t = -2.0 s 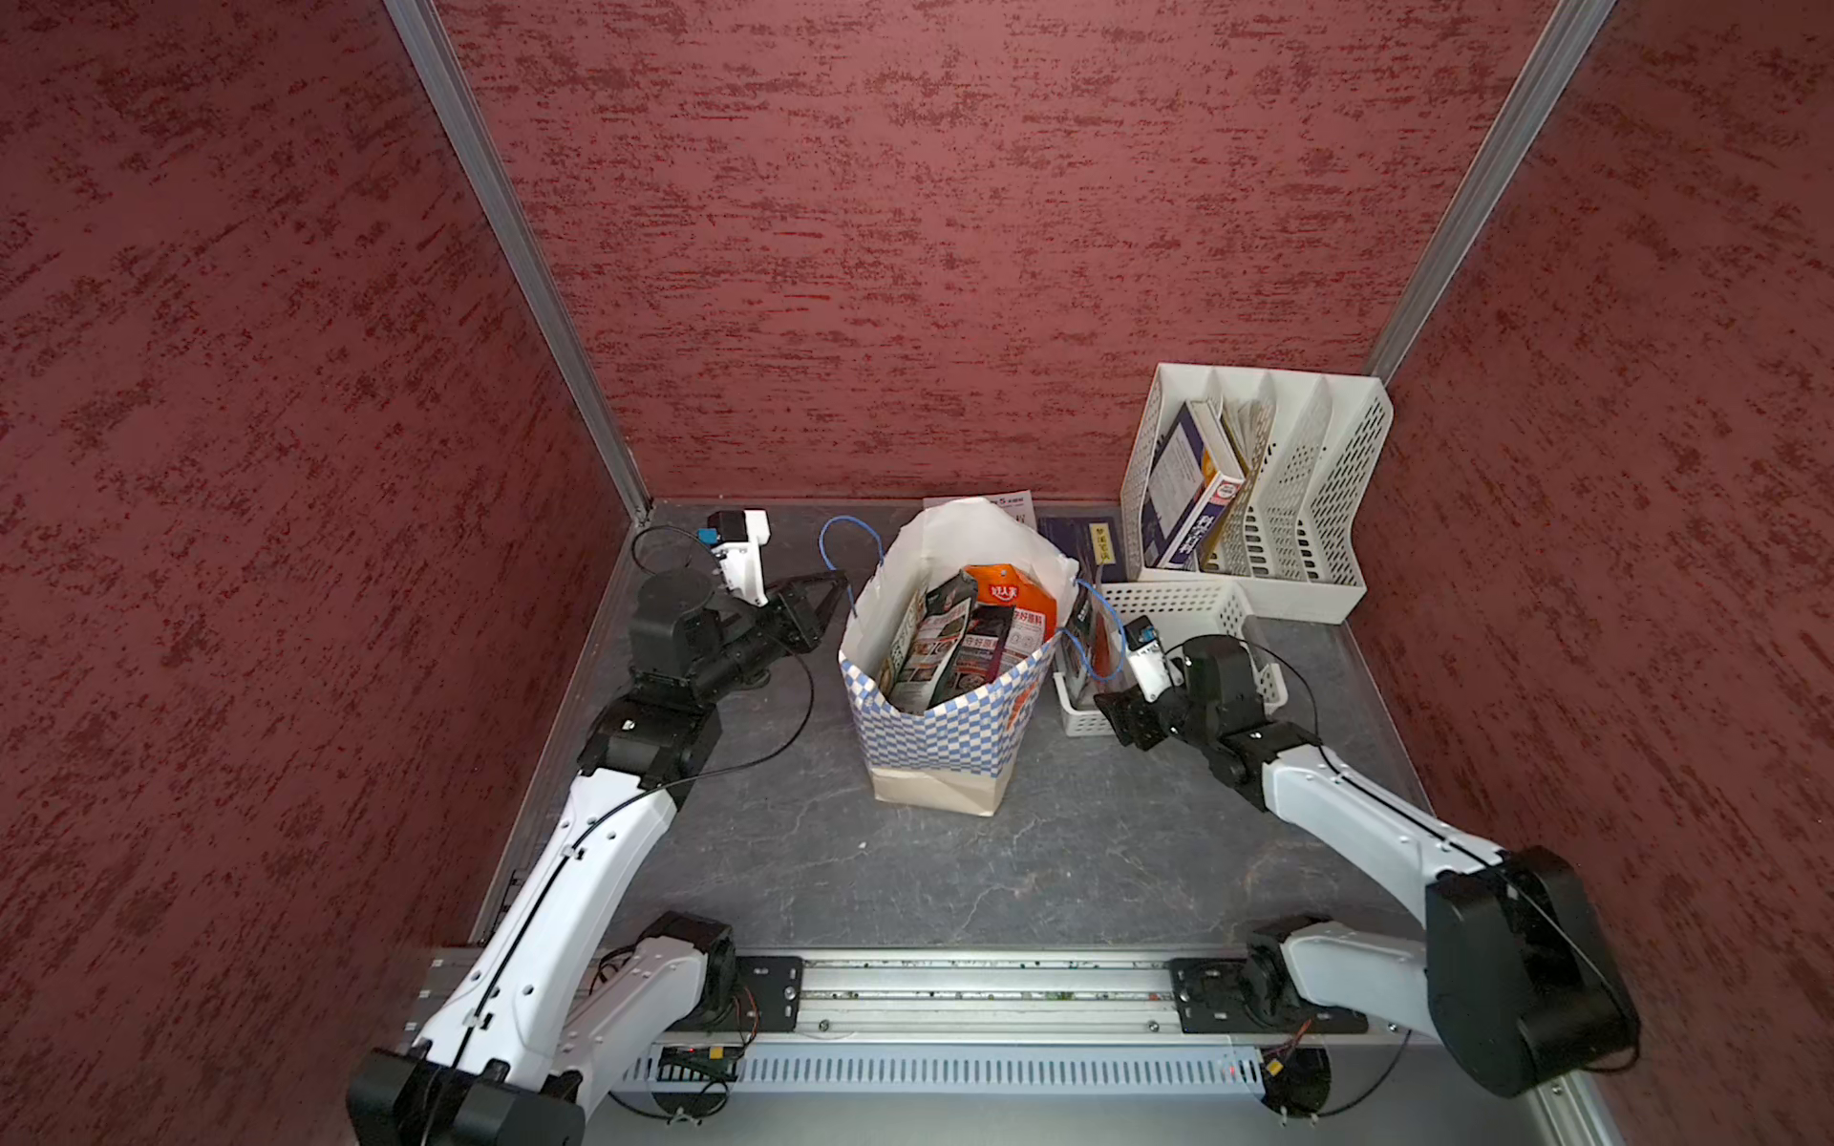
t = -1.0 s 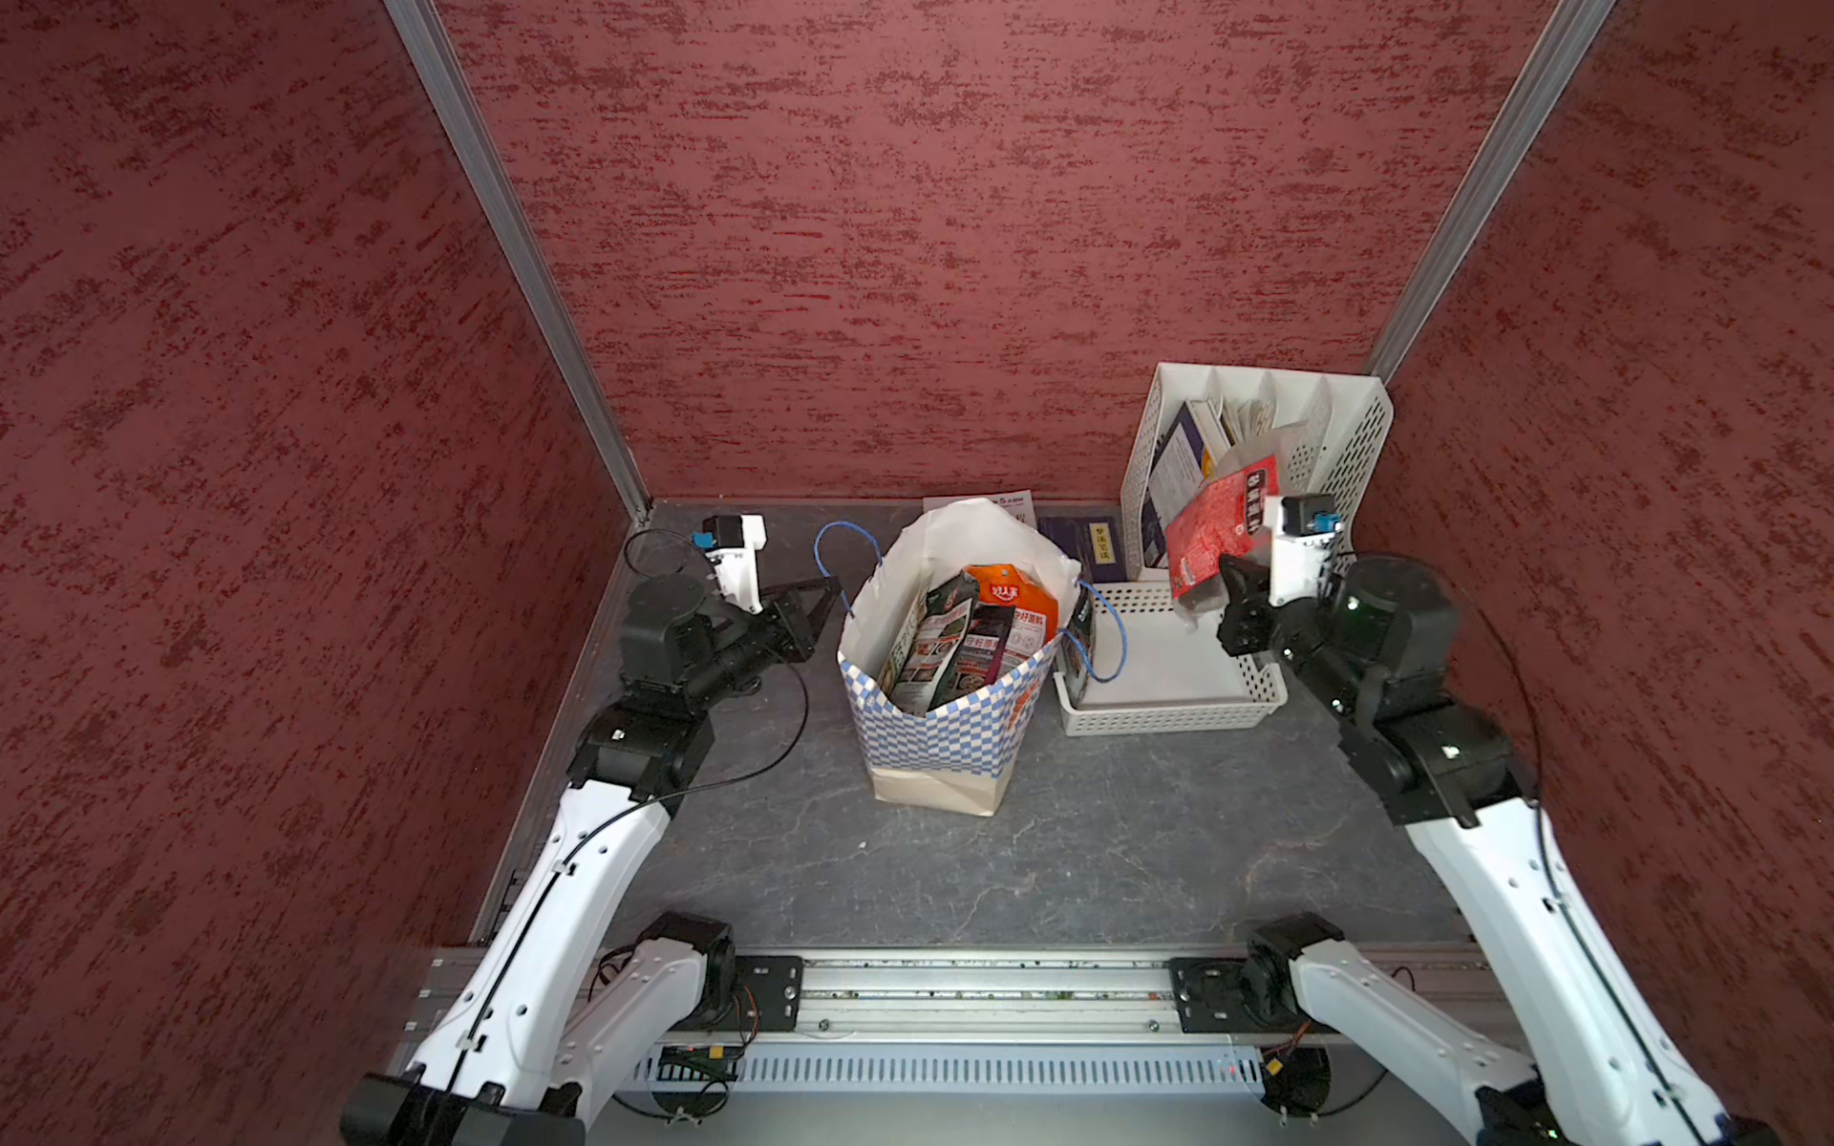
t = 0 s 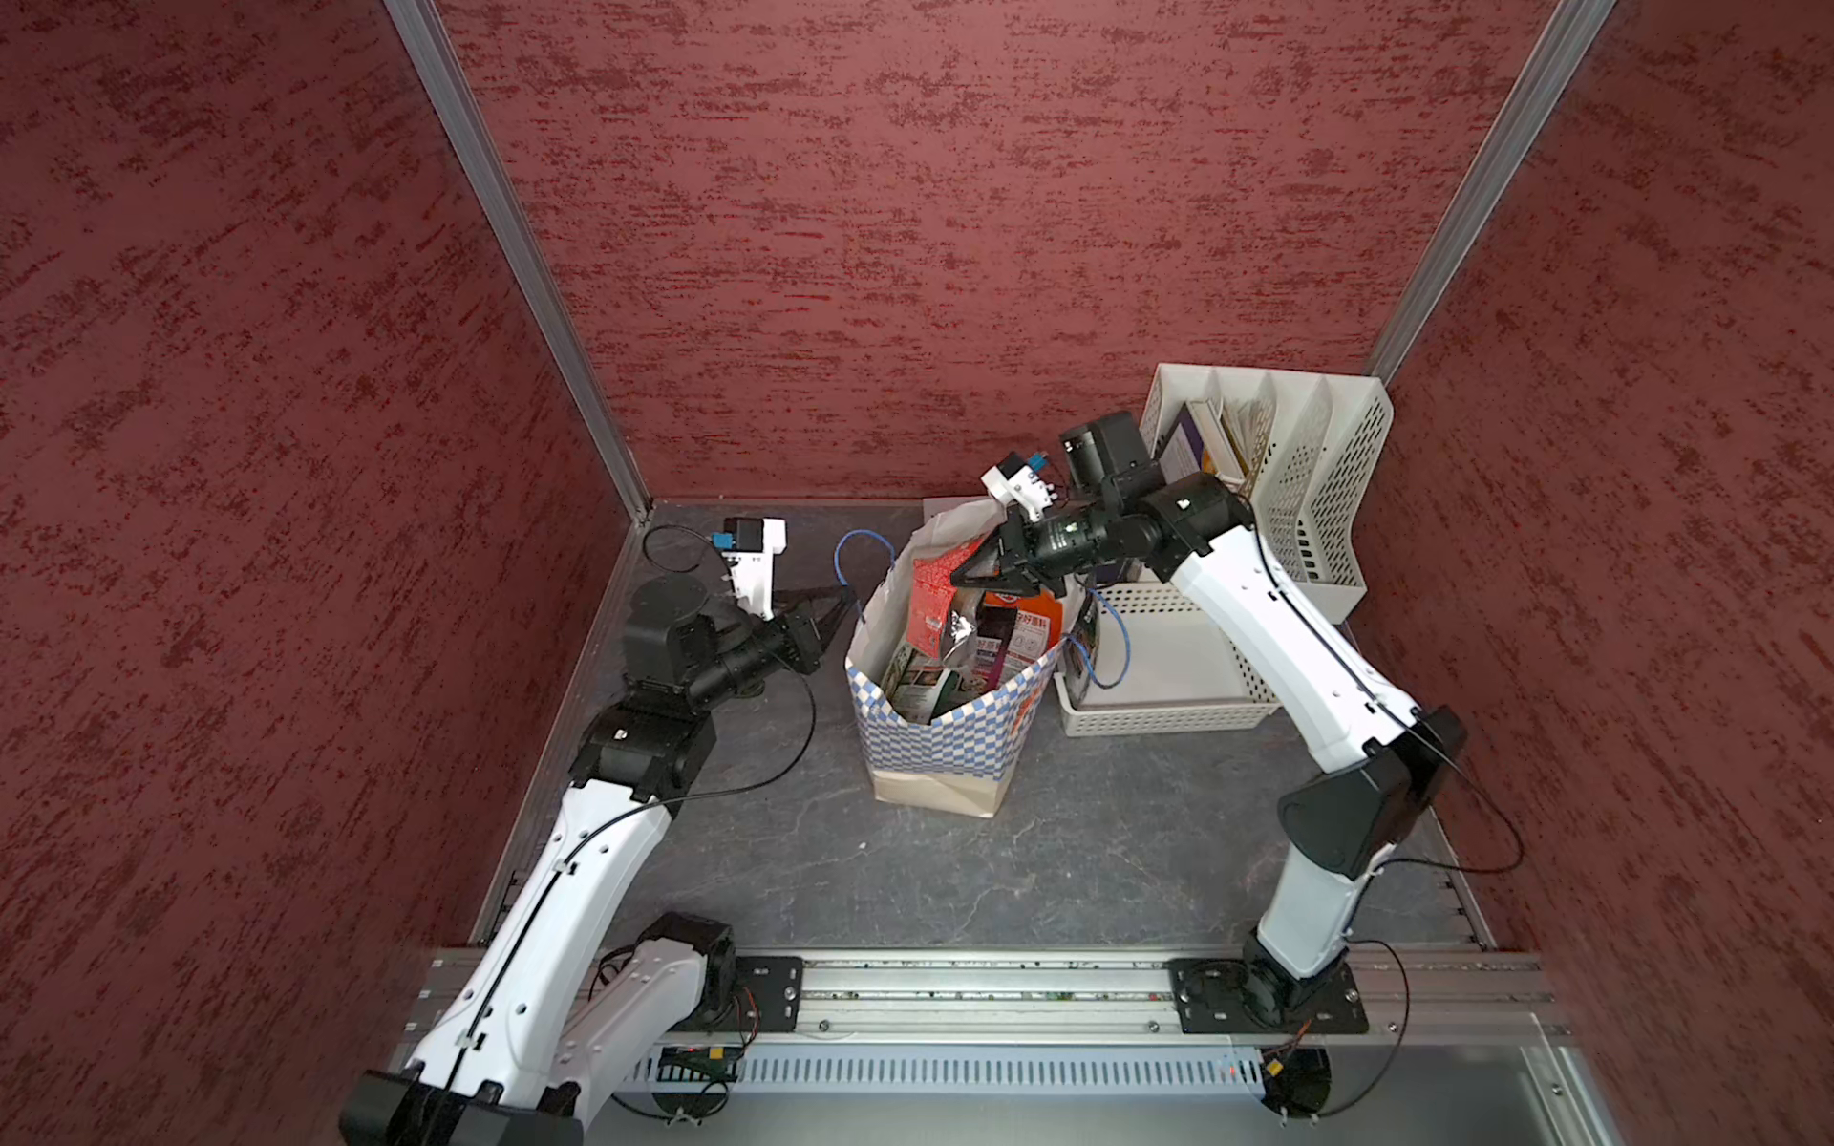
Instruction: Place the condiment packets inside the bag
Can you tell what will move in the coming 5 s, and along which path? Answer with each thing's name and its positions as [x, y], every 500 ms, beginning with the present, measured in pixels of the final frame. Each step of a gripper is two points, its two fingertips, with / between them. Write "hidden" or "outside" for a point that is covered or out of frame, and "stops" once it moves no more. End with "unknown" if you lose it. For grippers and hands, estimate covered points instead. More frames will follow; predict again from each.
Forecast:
red condiment packet: [940, 602] [918, 624] [920, 627] [909, 635] [900, 636] [905, 631] [902, 629] [900, 627] [900, 627] [900, 627] hidden
dark green and white packet: [1075, 647] [1075, 647] [1075, 647] [1075, 647] [1075, 647] [1075, 647] [1078, 647] [1101, 610] [1178, 565] [1161, 539] [1005, 539]
robot's left gripper: [854, 590]/[855, 591] [856, 592]/[857, 592] [857, 590]/[859, 590] [859, 589]/[860, 589] [860, 592]/[861, 592] [864, 580]/[864, 580] [818, 571]/[819, 571] [829, 577]/[830, 577] [828, 580]/[829, 580] [833, 585]/[834, 585] [841, 588]/[843, 588]
robot's right gripper: [955, 579]/[956, 579] [933, 603]/[934, 604] [938, 611]/[939, 611] [923, 631]/[924, 631] [917, 613]/[952, 613] [1126, 593]/[1191, 582] [1090, 687]/[1136, 666] [1081, 641]/[1108, 636] [1151, 622]/[1152, 622] [1223, 538]/[1225, 537] [1023, 560]/[1024, 560]

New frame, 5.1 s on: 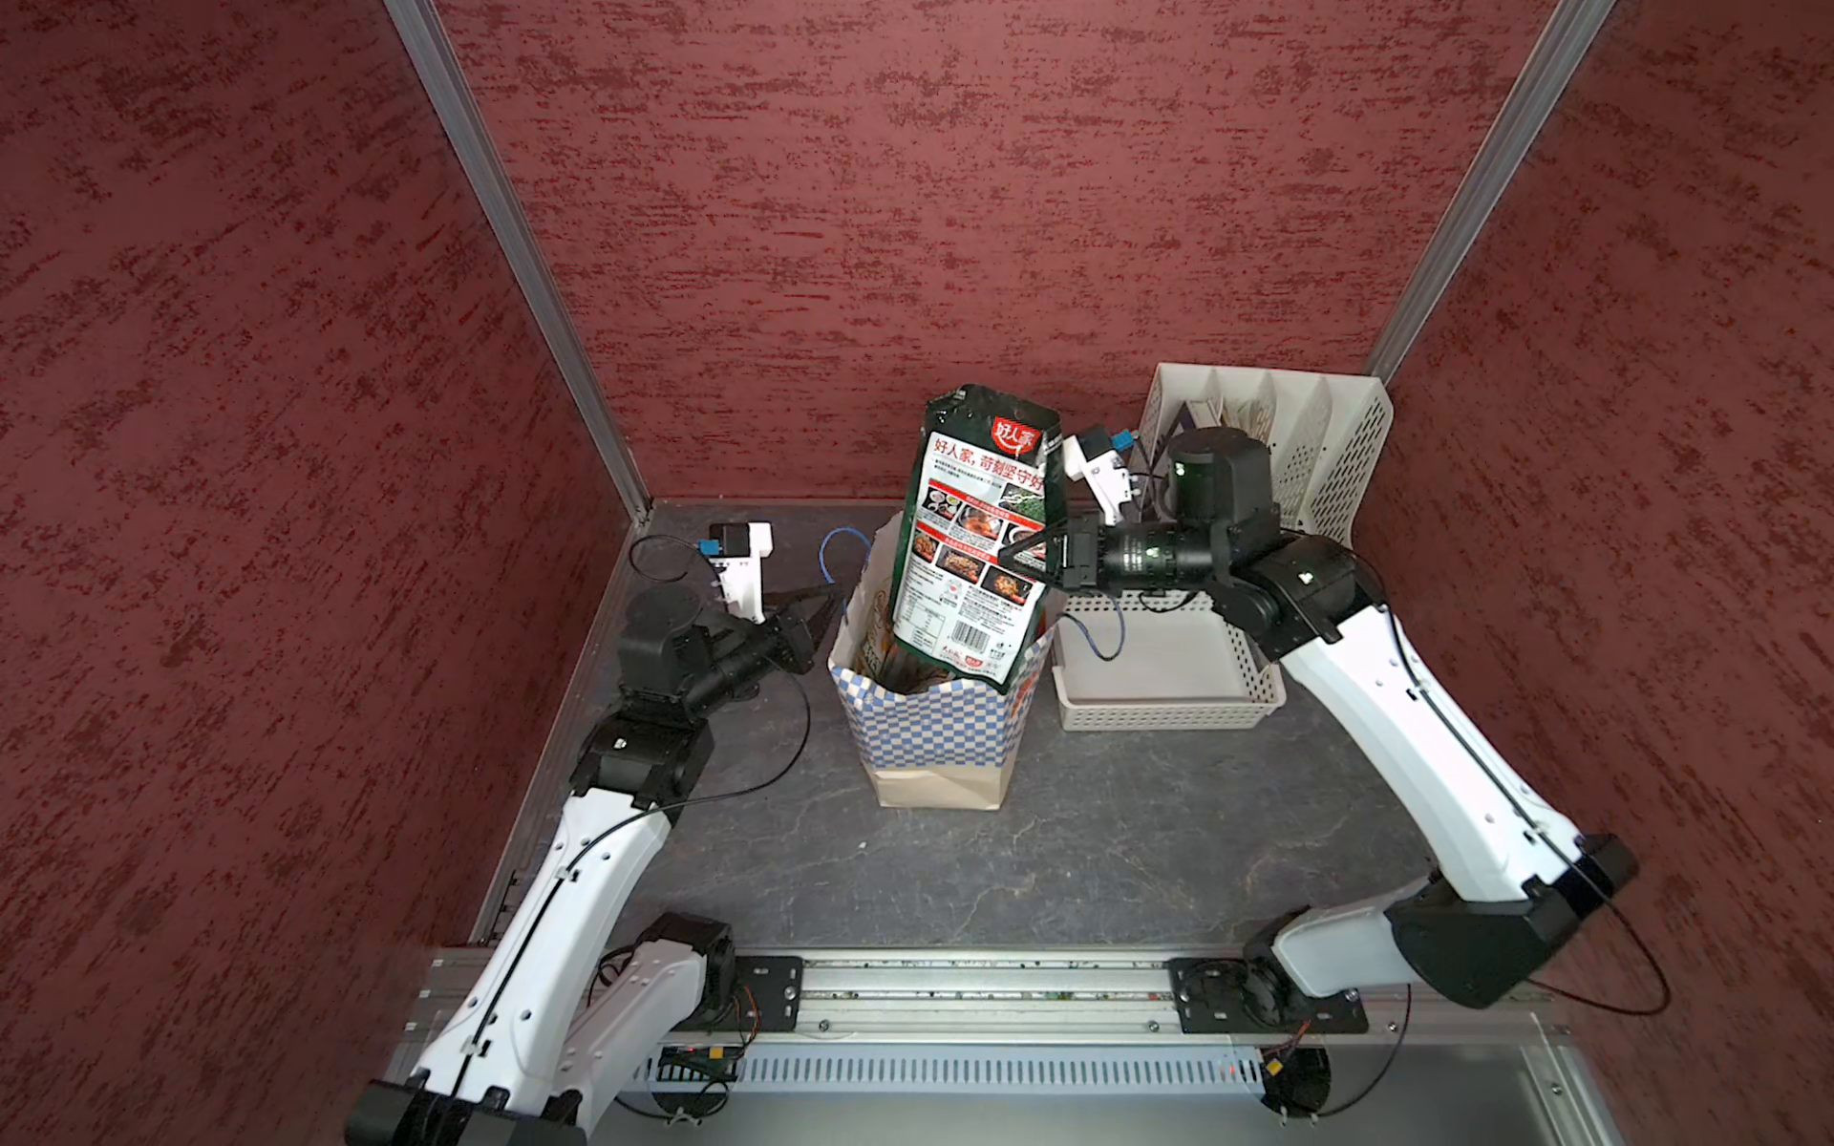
dark green and white packet: [974, 539] [953, 571] [928, 576] [928, 616] stops
robot's left gripper: [842, 588]/[843, 589] [842, 591]/[843, 591] [844, 592]/[845, 592] [844, 592]/[845, 592] [845, 592]/[846, 592] [848, 588]/[849, 588] [851, 587]/[852, 587] [816, 554]/[866, 561] [637, 559]/[727, 543] [689, 662]/[761, 650] [718, 650]/[785, 647]
robot's right gripper: [1004, 554]/[1005, 555] [964, 585]/[965, 586] [946, 579]/[947, 579] [951, 628]/[952, 629] [966, 621]/[985, 628] [992, 595]/[1030, 591] [945, 589]/[977, 581] [958, 577]/[1004, 562] [1196, 565]/[1274, 568] [1160, 666]/[1225, 664] [1152, 647]/[1217, 643]

